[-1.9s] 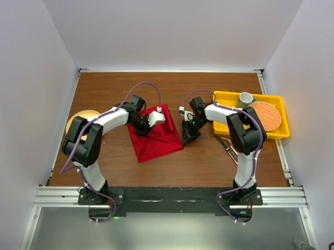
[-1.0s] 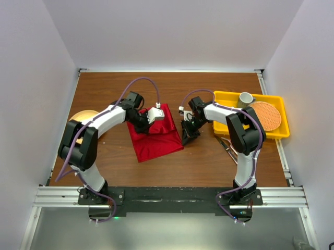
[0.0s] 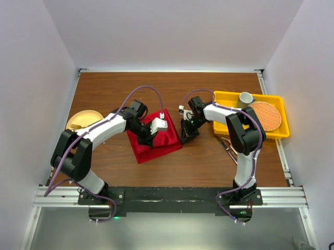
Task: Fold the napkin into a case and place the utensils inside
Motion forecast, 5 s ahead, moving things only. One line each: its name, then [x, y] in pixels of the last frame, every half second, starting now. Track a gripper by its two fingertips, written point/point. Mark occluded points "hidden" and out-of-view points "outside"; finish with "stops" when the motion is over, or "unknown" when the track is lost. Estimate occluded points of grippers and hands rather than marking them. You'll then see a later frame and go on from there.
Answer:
robot's left gripper: [153, 146]/[153, 146] [152, 152]/[152, 152] [152, 155]/[152, 155] [152, 157]/[152, 157] [152, 157]/[152, 157] [153, 151]/[153, 151] [153, 149]/[153, 149] [154, 150]/[154, 150] [154, 150]/[154, 150] [154, 149]/[154, 151] [153, 110]/[161, 119]
robot's right gripper: [181, 144]/[181, 144] [181, 144]/[181, 144] [181, 144]/[181, 144] [181, 140]/[183, 140] [181, 140]/[182, 140] [181, 141]/[181, 141] [181, 141]/[181, 141] [182, 133]/[187, 133] [172, 138]/[174, 139] [174, 144]/[176, 144] [174, 144]/[175, 144]

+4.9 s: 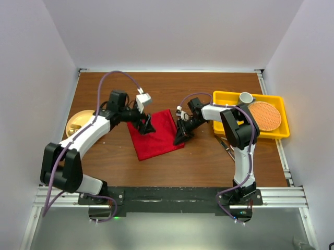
robot's left gripper: [148, 119]/[155, 130] [161, 121]/[168, 119] [173, 130]/[179, 122] [173, 127]/[179, 119] [173, 118]/[179, 111] [171, 112]/[178, 104] stops
robot's right gripper: [174, 144]/[175, 144] [173, 144]/[174, 144] [173, 144]/[174, 145] [172, 144]/[173, 145] [172, 145]/[173, 145] [171, 144]/[173, 145] [177, 141]/[183, 143] [172, 132]/[175, 135] [172, 141]/[174, 143] [174, 145]/[177, 147] [170, 131]/[174, 135]

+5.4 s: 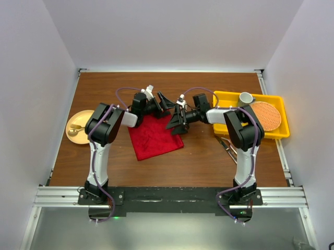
robot's left gripper: [169, 112]/[176, 106] [169, 113]/[176, 106] [169, 113]/[176, 108] [168, 113]/[175, 106] [168, 112]/[175, 106] [167, 112]/[175, 106] [167, 112]/[175, 106] [165, 112]/[172, 106] [154, 115]/[160, 109] [145, 119]/[150, 113] [141, 116]/[147, 110]
robot's right gripper: [165, 128]/[170, 134] [163, 130]/[168, 135] [167, 135]/[172, 138] [157, 139]/[160, 141] [159, 142]/[161, 143] [163, 137]/[166, 139] [161, 137]/[165, 142] [161, 139]/[166, 146] [161, 140]/[166, 146] stops

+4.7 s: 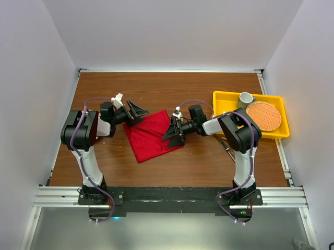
red cloth napkin: [152, 135] [153, 135] [155, 137] [157, 140] [155, 143] [155, 145] stops
robot's left gripper: [143, 119]/[148, 112] [137, 103]/[145, 100] [144, 123]/[144, 123] [142, 144]/[142, 144] [147, 148]/[148, 153] [156, 164]/[155, 168] [158, 169]/[156, 173] [158, 170]/[158, 170] [158, 152]/[158, 152] [157, 134]/[157, 134] [156, 125]/[156, 125]
robot's right gripper: [163, 140]/[168, 146] [164, 141]/[170, 145] [166, 138]/[171, 139] [170, 138]/[174, 138] [167, 139]/[171, 138] [171, 142]/[174, 142] [170, 142]/[174, 142] [170, 142]/[174, 142] [170, 142]/[173, 142] [169, 141]/[173, 141] [169, 131]/[175, 131]

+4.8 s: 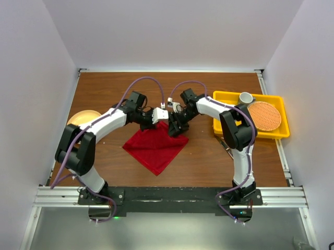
robot's left gripper: [156, 128]/[156, 128] [156, 123]/[156, 123] [154, 121]/[154, 121] [153, 119]/[153, 120] [137, 103]/[145, 112] [144, 145]/[144, 145] [145, 143]/[146, 142] [146, 135]/[147, 135] [146, 119]/[148, 120] [146, 113]/[149, 114] [151, 117]/[153, 118]
robot's right gripper: [168, 137]/[174, 136] [171, 132]/[176, 131] [172, 133]/[178, 132] [174, 131]/[181, 131] [172, 127]/[177, 126] [163, 137]/[167, 136] [162, 144]/[165, 143] [169, 139]/[173, 139] [168, 135]/[172, 136] [169, 131]/[172, 131] [169, 130]/[172, 130]

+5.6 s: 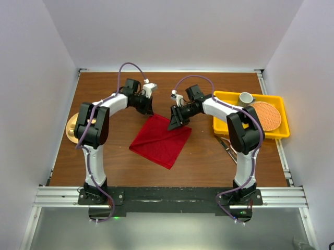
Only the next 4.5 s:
robot's left gripper: [153, 114]/[153, 114] [153, 115]/[153, 115] [151, 114]/[151, 114] [152, 112]/[152, 112] [150, 112]/[152, 113] [145, 123]/[149, 124] [150, 143]/[154, 140] [148, 144]/[152, 141] [148, 148]/[151, 144] [147, 145]/[150, 141]
robot's right gripper: [168, 130]/[171, 129] [168, 130]/[171, 129] [166, 130]/[170, 129] [161, 128]/[165, 128] [159, 131]/[163, 130] stops

